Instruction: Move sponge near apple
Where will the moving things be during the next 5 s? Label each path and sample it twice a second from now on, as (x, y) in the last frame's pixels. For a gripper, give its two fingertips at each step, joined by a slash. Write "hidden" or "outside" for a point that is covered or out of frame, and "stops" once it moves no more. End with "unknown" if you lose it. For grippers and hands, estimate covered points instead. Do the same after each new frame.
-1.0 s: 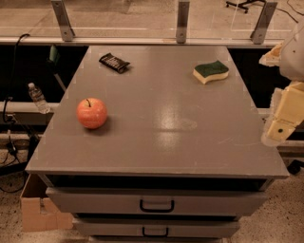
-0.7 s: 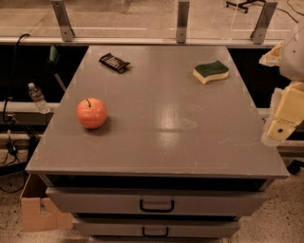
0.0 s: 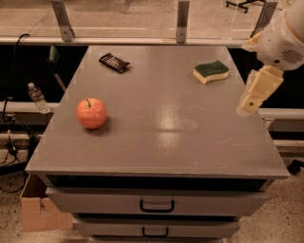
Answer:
green and yellow sponge: (211, 72) (211, 72) (211, 72) (211, 72) (210, 71) (207, 67) (200, 56) (195, 55) (176, 71) (152, 91) (132, 104)
robot gripper: (241, 113)/(243, 47) (227, 95)/(238, 40) (212, 84)/(226, 44) (205, 82)/(215, 56) (204, 81)/(209, 65) (203, 76)/(207, 62) (200, 68)/(202, 50) (195, 68)/(196, 48) (179, 84)/(178, 64) (154, 105)/(153, 82) (135, 117)/(133, 94)

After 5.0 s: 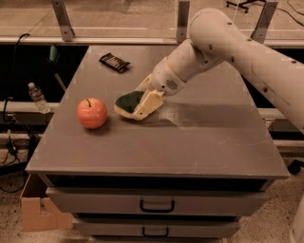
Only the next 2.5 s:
green and yellow sponge: (132, 104) (125, 108) (124, 112) (125, 115) stops
robot gripper: (135, 117)/(133, 94) (128, 121)/(126, 98) (127, 125)/(124, 98) (135, 127)/(133, 92) (153, 119)/(159, 73) (166, 114)/(176, 61)

